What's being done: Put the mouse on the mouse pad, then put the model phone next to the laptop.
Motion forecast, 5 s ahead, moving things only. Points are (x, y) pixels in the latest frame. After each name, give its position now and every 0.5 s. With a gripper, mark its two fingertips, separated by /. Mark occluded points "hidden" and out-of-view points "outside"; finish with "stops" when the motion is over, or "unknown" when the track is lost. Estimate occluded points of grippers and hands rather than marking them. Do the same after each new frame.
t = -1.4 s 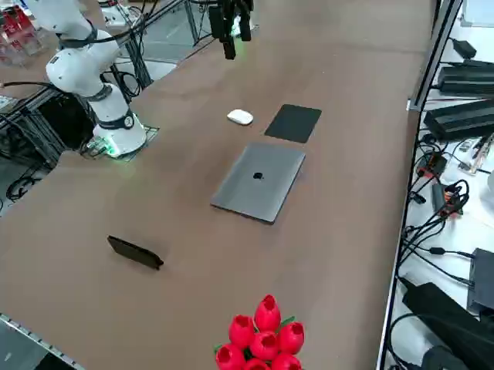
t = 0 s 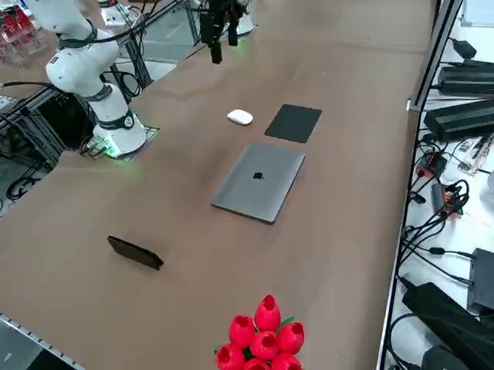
gripper: (215, 64)/(232, 47) (192, 76)/(209, 60) (199, 97)/(216, 81) (219, 109)/(235, 97) (234, 114)/(250, 104) (232, 119)/(248, 109) (233, 120)/(249, 110) (233, 121)/(249, 110) (233, 121)/(249, 111) (231, 124)/(246, 114) (232, 124)/(245, 116)

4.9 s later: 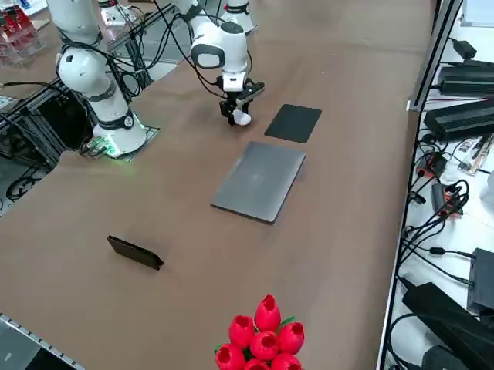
white computer mouse: (240, 117) (253, 111) (266, 104) (279, 98) (287, 107) (296, 116) (298, 119) stops
gripper: (232, 124)/(245, 116) (235, 121)/(247, 112) (249, 104)/(259, 94) (275, 106)/(282, 95) (291, 120)/(297, 109) (295, 125)/(301, 114) (296, 127)/(302, 116) (297, 125)/(303, 112) (300, 114)/(308, 100) (278, 104)/(294, 90) (227, 164)/(249, 146)

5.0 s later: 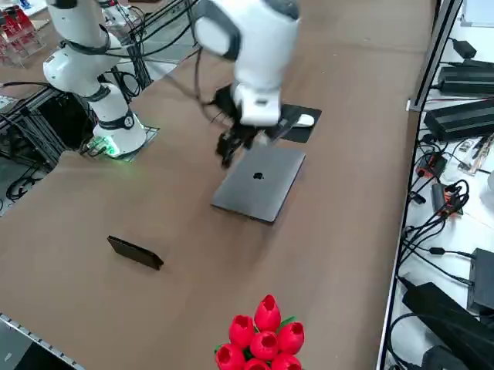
dark green model phone: (135, 253) (135, 253) (135, 253) (135, 253) (134, 253) (134, 254) (147, 241) (165, 224) (189, 217) (218, 220) (223, 219)
gripper: (227, 164)/(249, 146) (173, 207)/(198, 183) (131, 227)/(156, 201) (124, 255)/(146, 228) (122, 263)/(142, 237) (119, 269)/(134, 247) (127, 260)/(130, 256) (145, 236)/(148, 231) (188, 218)/(190, 212) (214, 221)/(215, 216) (220, 218)/(221, 213)

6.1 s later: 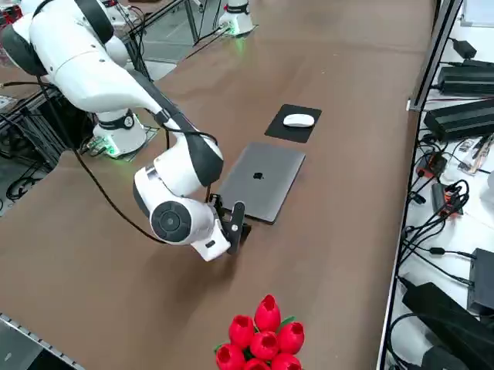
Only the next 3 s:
gripper: (218, 229)/(221, 214) (204, 259)/(211, 228) (180, 256)/(189, 220) (209, 177)/(221, 147) (243, 112)/(258, 88) (245, 67)/(259, 46) (244, 71)/(259, 52)

